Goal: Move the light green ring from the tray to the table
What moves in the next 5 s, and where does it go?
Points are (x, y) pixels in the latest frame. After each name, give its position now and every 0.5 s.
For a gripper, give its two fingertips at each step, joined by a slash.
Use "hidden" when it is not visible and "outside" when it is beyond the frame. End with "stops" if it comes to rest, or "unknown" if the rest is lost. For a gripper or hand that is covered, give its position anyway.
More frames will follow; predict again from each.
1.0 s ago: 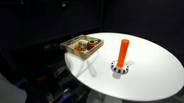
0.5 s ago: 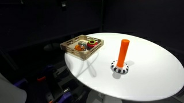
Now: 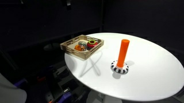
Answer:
gripper: (69, 11)/(65, 7) (78, 16)/(74, 14) (85, 27)/(81, 23) (87, 31)/(83, 26) (87, 32)/(83, 28) (88, 36)/(84, 32) (90, 43)/(86, 39) (92, 45)/(88, 41) (92, 43)/(88, 40) stops

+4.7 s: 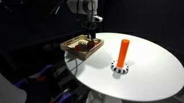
light green ring: (92, 42) (92, 42) (92, 42) (94, 38) (98, 39) (102, 45) (104, 51) (104, 55) (104, 58) (104, 61) (104, 61)
gripper: (92, 42)/(88, 39) (92, 43)/(89, 40) (91, 41)/(91, 41) (92, 38)/(92, 38) (97, 38)/(97, 37) (103, 44)/(102, 43) (104, 52)/(103, 51) (104, 58)/(104, 57) (104, 60)/(104, 57) (106, 57)/(104, 52) (105, 49)/(102, 45)

